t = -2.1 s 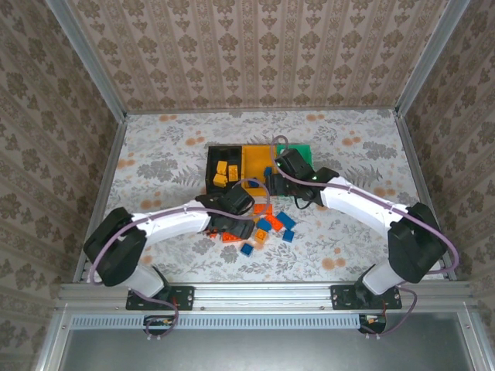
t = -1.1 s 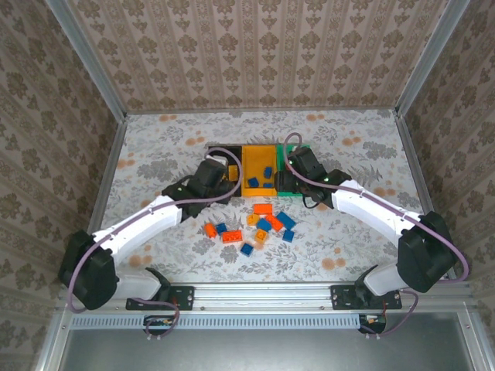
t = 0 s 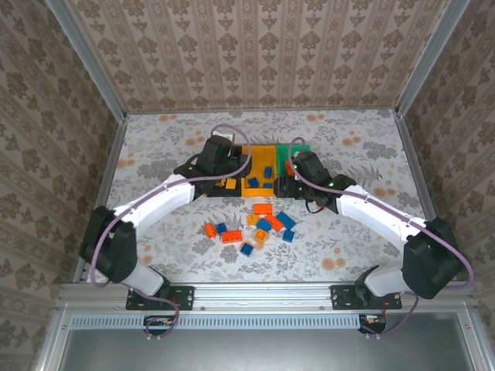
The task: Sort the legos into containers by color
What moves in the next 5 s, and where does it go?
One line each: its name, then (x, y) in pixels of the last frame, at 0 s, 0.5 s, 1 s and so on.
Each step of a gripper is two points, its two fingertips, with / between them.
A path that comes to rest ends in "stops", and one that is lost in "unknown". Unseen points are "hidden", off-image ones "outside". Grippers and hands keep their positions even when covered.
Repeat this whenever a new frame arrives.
yellow square brick: (261, 236) (261, 236) hidden hidden hidden hidden hidden (231, 169) stops
robot's left gripper: (218, 158)/(245, 160) (207, 186)/(235, 190) (191, 202)/(219, 203) (188, 204)/(217, 205) (187, 204)/(216, 204) (184, 208)/(212, 207) (182, 214)/(209, 213) (184, 220)/(211, 219) (192, 227)/(212, 226) (200, 226)/(214, 224) (203, 232)/(211, 232)
robot's right gripper: (278, 187)/(297, 187) (258, 222)/(275, 215) (254, 242)/(268, 233) (252, 238)/(263, 231) (256, 236)/(263, 231) (239, 196)/(246, 192) (220, 160)/(228, 158) (214, 163)/(229, 158) (237, 175)/(255, 170) (252, 184)/(270, 179) (255, 183)/(273, 179)

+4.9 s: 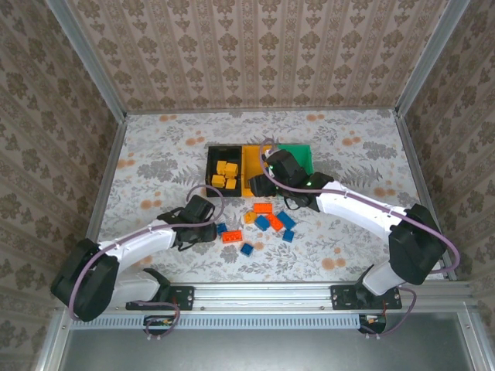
small blue square brick: (288, 236) (288, 236) (288, 236) (288, 236) (288, 236) hidden hidden hidden hidden (261, 177) (261, 177)
robot's left gripper: (202, 233)/(211, 232) (219, 213)/(226, 214) (276, 166)/(283, 168) (291, 160)/(302, 163) (283, 159)/(304, 166) (224, 184)/(251, 190) (198, 202)/(225, 203) (195, 208)/(222, 208) (195, 214)/(222, 214) (201, 223)/(227, 226) (209, 225)/(229, 227)
robot's right gripper: (255, 182)/(272, 178) (271, 185)/(289, 183) (303, 198)/(322, 200) (308, 201)/(327, 203) (296, 211)/(316, 211) (280, 229)/(300, 225) (289, 233)/(301, 231) (291, 211)/(299, 210) (252, 169)/(259, 167) (247, 168)/(265, 165) (253, 167)/(271, 164)

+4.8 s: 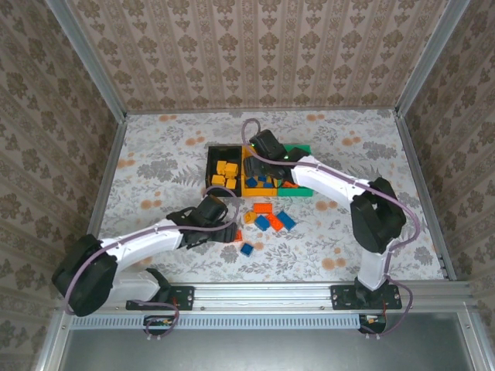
robot's left gripper: (207, 227)/(230, 230) (212, 227)/(228, 228) (224, 217)/(232, 218) (273, 170)/(281, 173) (258, 164)/(275, 168) (260, 157)/(286, 164) (219, 194)/(245, 198) (203, 201)/(229, 202) (201, 205)/(228, 205) (201, 209)/(227, 209) (201, 212)/(227, 212)
robot's right gripper: (250, 166)/(268, 163) (255, 167)/(274, 164) (266, 176)/(285, 174) (305, 194)/(325, 195) (308, 196)/(328, 198) (289, 215)/(308, 213) (285, 217)/(299, 215) (289, 213)/(308, 211) (294, 215)/(304, 214) (293, 203)/(301, 202) (252, 169)/(260, 168)

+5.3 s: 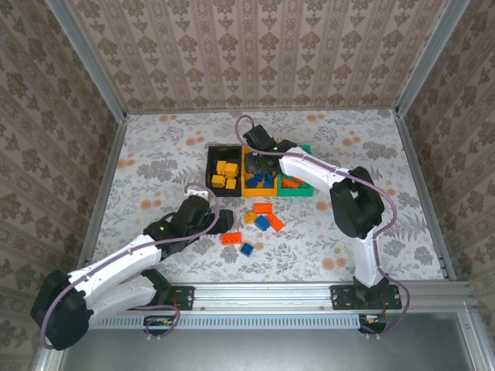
small blue square brick: (247, 249) (247, 249) hidden hidden hidden hidden hidden hidden (261, 175) stops
robot's left gripper: (202, 214)/(228, 214) (211, 220)/(237, 224) (239, 235)/(255, 246) (240, 246)/(254, 257) (243, 247)/(250, 254) (243, 197)/(250, 200) (254, 165)/(263, 166) (253, 165)/(273, 169) (214, 190)/(241, 193) (190, 205)/(218, 204) (191, 206)/(218, 206)
robot's right gripper: (251, 165)/(260, 163) (250, 165)/(268, 163) (269, 173)/(289, 173) (279, 166)/(299, 168) (283, 167)/(302, 169) (288, 172)/(307, 175) (292, 180)/(311, 183) (284, 198)/(302, 197) (257, 219)/(271, 212) (256, 230)/(266, 223) (260, 228)/(266, 224)

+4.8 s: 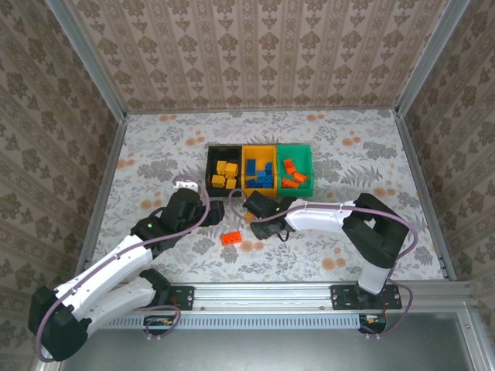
yellow square brick: (250, 217) (250, 217) hidden hidden hidden hidden hidden hidden hidden (223, 177) (223, 177)
robot's left gripper: (190, 205)/(218, 205) (192, 207)/(219, 207) (197, 211)/(224, 213) (210, 217)/(236, 223) (238, 211)/(258, 219) (241, 214)/(253, 219) (235, 209)/(245, 212) (216, 166)/(226, 166) (218, 162)/(236, 162) (220, 163)/(248, 168) (194, 202)/(222, 205)
robot's right gripper: (259, 230)/(267, 224) (265, 212)/(273, 208) (254, 166)/(262, 165) (249, 170)/(266, 167) (263, 174)/(282, 171) (271, 171)/(290, 169) (274, 172)/(294, 171) (280, 185)/(300, 184) (284, 206)/(303, 204) (277, 223)/(294, 219) (278, 222)/(288, 218)

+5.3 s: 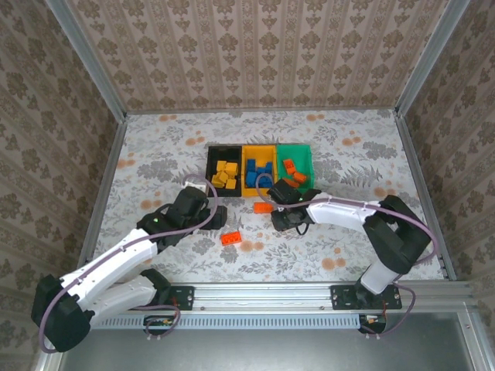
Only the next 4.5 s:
long orange brick: (230, 238) (230, 238) hidden hidden hidden hidden (280, 183) (295, 164) stops
robot's left gripper: (193, 208)/(221, 211) (201, 212)/(228, 217) (206, 217)/(232, 222) (218, 231)/(243, 241) (233, 240)/(247, 249) (240, 238)/(248, 243) (279, 177)/(287, 181) (286, 162)/(299, 167) (253, 161)/(280, 168) (202, 194)/(230, 196)
robot's right gripper: (278, 222)/(285, 220) (288, 172)/(296, 171) (283, 166)/(300, 166) (282, 166)/(302, 166) (285, 166)/(306, 167) (290, 170)/(310, 171) (314, 177)/(335, 181) (317, 183)/(338, 188) (302, 184)/(323, 188) (257, 210)/(283, 207)

